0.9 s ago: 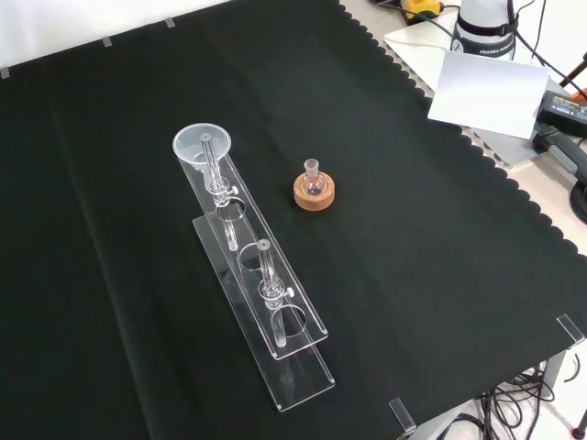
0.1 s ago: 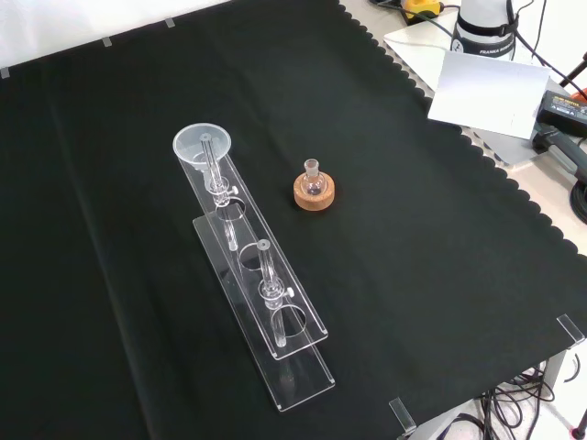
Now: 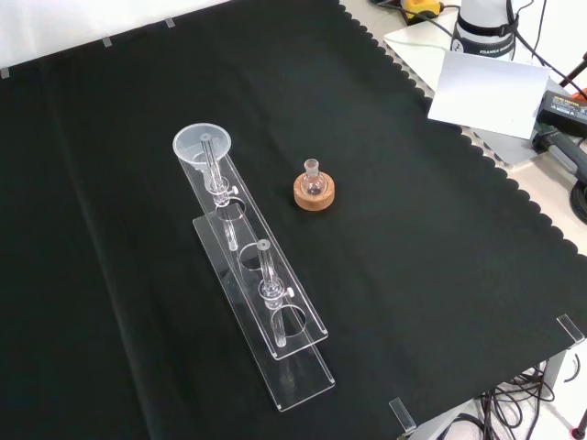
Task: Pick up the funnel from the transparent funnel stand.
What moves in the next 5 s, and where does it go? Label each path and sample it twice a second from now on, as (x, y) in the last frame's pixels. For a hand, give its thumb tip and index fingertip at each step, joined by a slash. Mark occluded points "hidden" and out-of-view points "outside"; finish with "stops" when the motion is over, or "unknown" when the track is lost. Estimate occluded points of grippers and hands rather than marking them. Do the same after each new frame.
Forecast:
five-fingered robot hand: outside outside outside outside (252, 112)/(169, 98) (260, 150)/(172, 142) (267, 148)/(175, 138) (269, 130)/(175, 116) (263, 129)/(168, 116) (256, 140)/(162, 130) (254, 150)/(161, 144)

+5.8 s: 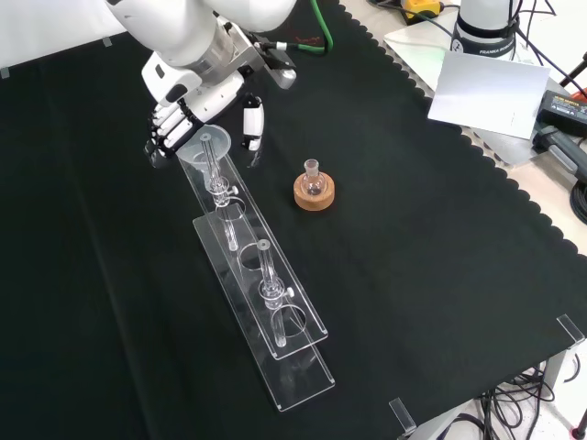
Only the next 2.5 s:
translucent plastic funnel: (203, 149) (203, 149) (203, 149) (203, 149) (208, 146) (205, 117)
five-fingered robot hand: (251, 165)/(160, 166) (249, 164)/(158, 165) (247, 163)/(156, 164) (248, 163)/(157, 166) (238, 162)/(170, 159) (234, 140)/(167, 122)

